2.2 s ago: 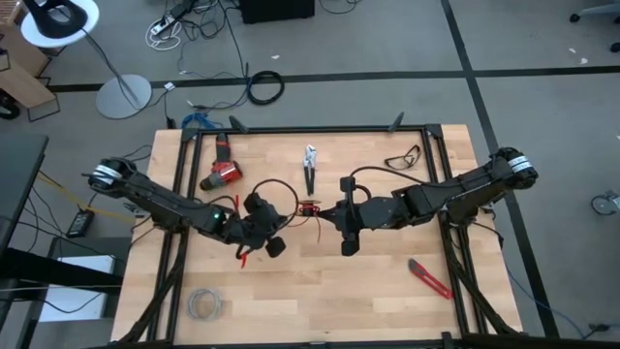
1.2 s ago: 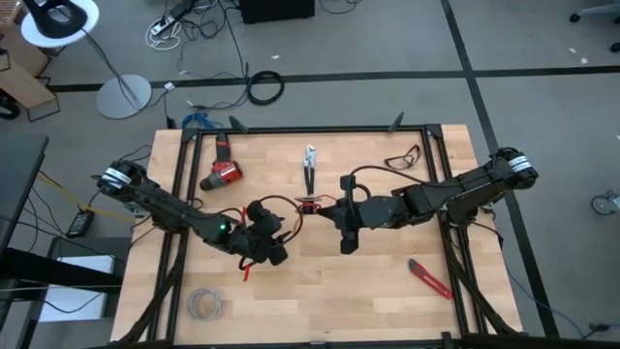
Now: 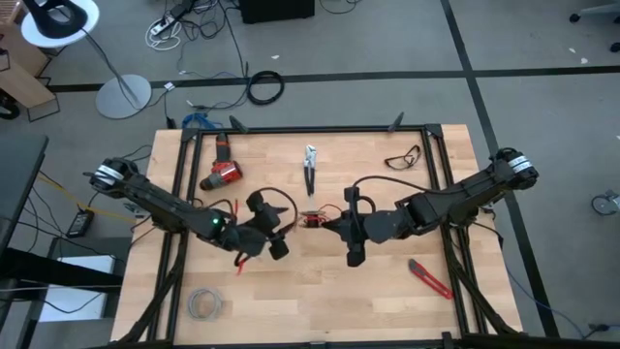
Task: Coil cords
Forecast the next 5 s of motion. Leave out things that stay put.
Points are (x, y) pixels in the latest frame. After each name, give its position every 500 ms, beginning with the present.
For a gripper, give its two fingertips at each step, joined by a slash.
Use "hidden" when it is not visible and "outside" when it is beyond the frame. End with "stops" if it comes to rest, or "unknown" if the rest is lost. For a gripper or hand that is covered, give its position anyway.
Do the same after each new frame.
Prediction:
spool of red wire: (313, 219) (315, 233) (308, 247) (298, 219) (302, 213) (305, 211) (311, 230) (314, 244) (313, 244) stops
robot's left gripper: (288, 208)/(295, 221) (297, 204)/(302, 218) (303, 209)/(306, 224) (306, 201)/(309, 217) (298, 194)/(303, 209) (285, 192)/(290, 207) (284, 197)/(289, 212) (292, 211)/(293, 228) (294, 218)/(293, 233) (298, 223)/(298, 236) (301, 222)/(300, 235)
robot's right gripper: (323, 224)/(323, 224) (327, 240)/(327, 240) (318, 250)/(318, 250) (307, 228)/(307, 228) (309, 220)/(309, 220) (310, 222)/(310, 222) (318, 240)/(318, 240) (323, 253)/(323, 253) (322, 252)/(322, 252) (320, 247)/(320, 247) (320, 247)/(320, 247)

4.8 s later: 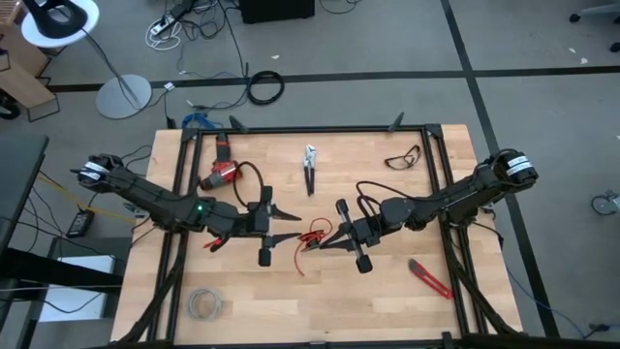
robot's left gripper: (301, 220)/(301, 233) (299, 224)/(299, 237) (294, 228)/(293, 242) (294, 229)/(293, 243) (294, 229)/(293, 243) (294, 231)/(292, 244) (294, 229)/(293, 244) (296, 220)/(295, 234) (297, 227)/(296, 241) (301, 225)/(300, 238) (301, 225)/(300, 233)

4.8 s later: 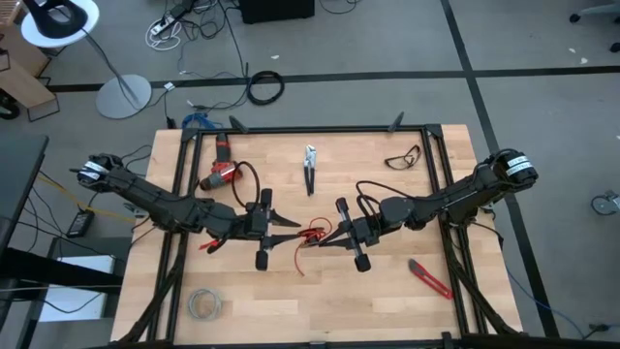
spool of red wire: (312, 238) (312, 238) (313, 243) (312, 240) (312, 240) (312, 239) (312, 238) (312, 236) (312, 235) (305, 243) (296, 253)

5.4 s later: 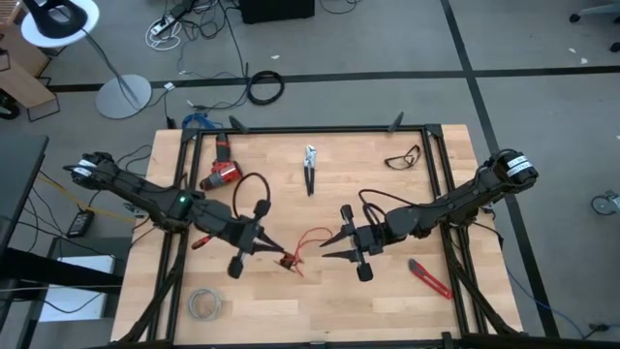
spool of red wire: (289, 261) (288, 266) (288, 270) (288, 270) (289, 254) (295, 237) (298, 229) (299, 222) (300, 216) stops
robot's left gripper: (282, 251)/(282, 251) (281, 257)/(281, 257) (281, 257)/(281, 257) (281, 257)/(281, 257) (286, 242)/(286, 242) (288, 224)/(288, 224) (288, 225)/(288, 225) (288, 219)/(288, 219) (291, 210)/(291, 210) stops
robot's right gripper: (323, 256)/(320, 247) (325, 262)/(325, 262) (322, 260)/(321, 258) (305, 273)/(302, 255) (304, 268)/(303, 258) (310, 246)/(311, 245) (312, 248)/(312, 245) (308, 254)/(310, 242) (305, 240)/(308, 230) (311, 229)/(315, 220) (310, 221)/(315, 213)

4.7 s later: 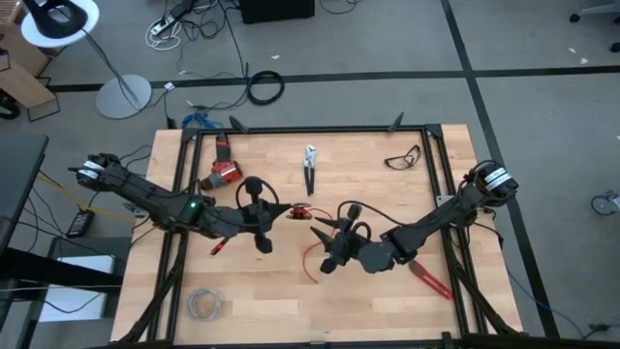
spool of red wire: (300, 211) (300, 211) (299, 212) (298, 209) (298, 208) (297, 210) (298, 216) (301, 226) (304, 235) (304, 245) (303, 245)
robot's left gripper: (290, 206)/(290, 206) (290, 206)/(290, 206) (290, 204)/(290, 204) (289, 201)/(289, 201) (289, 201)/(289, 201) (289, 202)/(289, 202) (290, 204)/(290, 204) (293, 199)/(293, 200) (293, 213)/(294, 220) (293, 233)/(293, 240) (297, 236)/(297, 242)
robot's right gripper: (312, 226)/(316, 218) (309, 221)/(313, 213) (307, 221)/(311, 213) (301, 230)/(304, 222) (304, 224)/(307, 217) (302, 222)/(304, 216) (302, 220)/(302, 220) (305, 226)/(305, 225) (313, 250)/(313, 250) (312, 254)/(312, 254) (309, 254)/(309, 254)

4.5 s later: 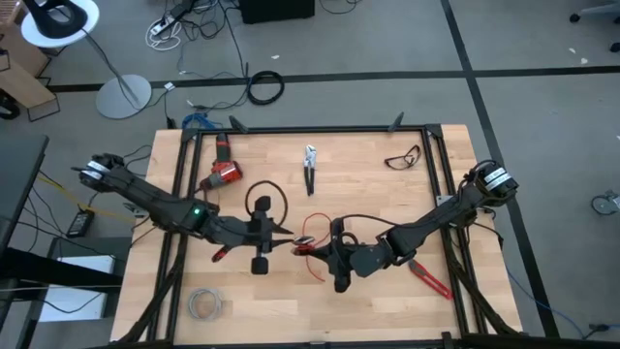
spool of red wire: (304, 245) (303, 245) (303, 245) (302, 243) (302, 241) (301, 238) (301, 234) (301, 229) (300, 223) (300, 213) (299, 209)
robot's left gripper: (293, 234)/(293, 240) (297, 236)/(297, 243) (297, 238)/(297, 247) (295, 232)/(294, 242) (295, 234)/(295, 235) (296, 232)/(296, 232) (295, 229)/(295, 229) (291, 226)/(291, 226) (292, 218)/(292, 218) (292, 211)/(292, 211) (289, 204)/(289, 204)
robot's right gripper: (311, 253)/(311, 253) (309, 254)/(309, 254) (309, 253)/(309, 253) (309, 252)/(309, 252) (308, 250)/(308, 250) (306, 253)/(306, 250) (305, 249)/(305, 242) (316, 245)/(316, 242) (312, 230)/(314, 221) (309, 220)/(311, 212) (302, 223)/(303, 219)

